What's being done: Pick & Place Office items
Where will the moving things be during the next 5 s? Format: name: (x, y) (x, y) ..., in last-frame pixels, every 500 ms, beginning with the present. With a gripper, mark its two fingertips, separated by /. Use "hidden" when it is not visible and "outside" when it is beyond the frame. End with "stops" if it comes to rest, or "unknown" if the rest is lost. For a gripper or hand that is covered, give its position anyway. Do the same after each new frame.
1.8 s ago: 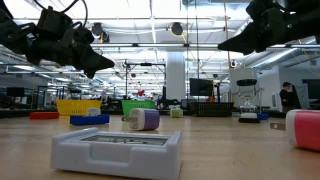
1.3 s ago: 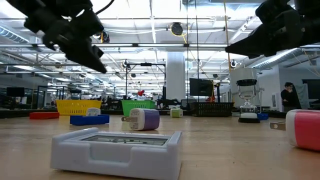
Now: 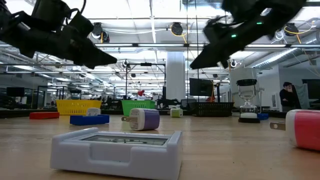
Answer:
green and white USB charger: (177, 113) (177, 113) (177, 113) (177, 113) (177, 113) (185, 113) (193, 113) (192, 113) (192, 113) (191, 113) (186, 105)
robot's left gripper: (116, 60)/(116, 60) (116, 65)/(116, 65) stops
robot's right gripper: (189, 67)/(190, 68) (176, 89)/(182, 90) (174, 97)/(183, 97) (174, 100)/(183, 100) (174, 100)/(183, 100) (173, 114)/(181, 113) (174, 104)/(181, 102) (192, 104)/(187, 98) (198, 115)/(188, 108) (196, 115)/(191, 112) (189, 105)/(187, 102)

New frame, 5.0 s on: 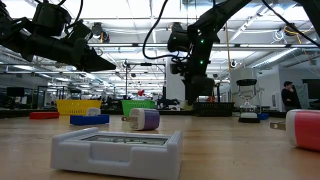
green and white USB charger: (186, 105) (203, 92) (209, 93) (206, 96) (202, 92) (201, 93) hidden hidden hidden hidden hidden
robot's right gripper: (189, 105)/(187, 102) (202, 90)/(203, 88) (205, 96)/(209, 95) (204, 95)/(208, 95) (199, 91)/(203, 91) (199, 91)/(203, 90) (201, 101)/(206, 97) (210, 86)/(213, 84) (226, 77)/(226, 77) (232, 75)/(232, 74) (233, 76)/(233, 76)

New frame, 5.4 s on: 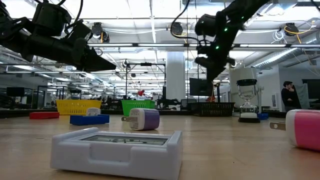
robot's right gripper: (207, 83)/(208, 83) (202, 99)/(202, 99) (199, 102)/(200, 102) (192, 105)/(192, 105) (191, 94)/(192, 94) (191, 69)/(191, 69) (203, 73)/(203, 73) (244, 84)/(249, 83) (250, 102)/(267, 100) (242, 108)/(261, 111) (251, 111)/(271, 113)

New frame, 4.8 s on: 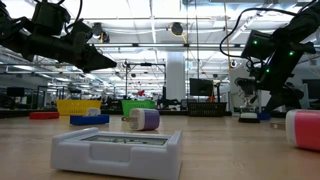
blue block: (261, 116) (259, 116) (253, 116) (249, 116) (245, 115) (235, 107) (192, 71) (172, 62) (167, 60) (152, 58) (136, 77)
robot's left gripper: (117, 64)/(117, 64) (116, 65)/(117, 65) (116, 66)/(116, 65) (116, 66)/(116, 65) (116, 66)/(116, 66) (117, 66)/(117, 66) (137, 54)/(138, 48) (152, 62)/(158, 52) (162, 61)/(167, 54) (154, 55)/(155, 54) (137, 78)/(139, 77)
robot's right gripper: (246, 109)/(265, 112) (250, 114)/(269, 115) (244, 113)/(258, 112) (244, 116)/(255, 114) (245, 118)/(252, 117) (240, 111)/(245, 111) (192, 70)/(196, 72) (171, 68)/(175, 69) (165, 60)/(169, 61) (168, 62)/(174, 60) (168, 62)/(174, 60)

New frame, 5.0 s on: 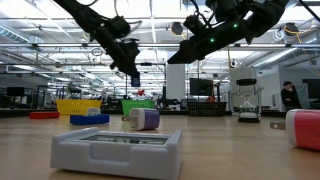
blue block: (135, 79) (137, 96) hidden hidden hidden hidden hidden hidden hidden hidden hidden
robot's left gripper: (138, 79)/(139, 79) (140, 95)/(141, 95) (142, 98)/(143, 98) (140, 104)/(144, 103) (140, 99)/(144, 100) (133, 99)/(135, 101) (136, 101)/(136, 101) (141, 105)/(141, 105) (143, 106)/(143, 106) (143, 107)/(143, 107) (144, 90)/(144, 90)

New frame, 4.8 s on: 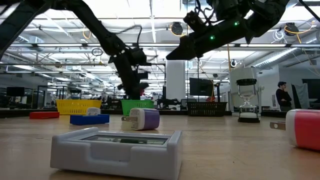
robot's left gripper: (140, 104)/(140, 104) (138, 75)/(138, 75) (119, 64)/(119, 64) (110, 48)/(110, 48) (104, 44)/(104, 44) (63, 32)/(49, 21) (16, 27)/outside outside outside outside (23, 60)/outside
robot's right gripper: (167, 58)/(170, 57) (172, 68)/(172, 67) (172, 68)/(173, 68) (193, 64)/(193, 64) (214, 56)/(215, 56) (212, 69)/(213, 69) stops

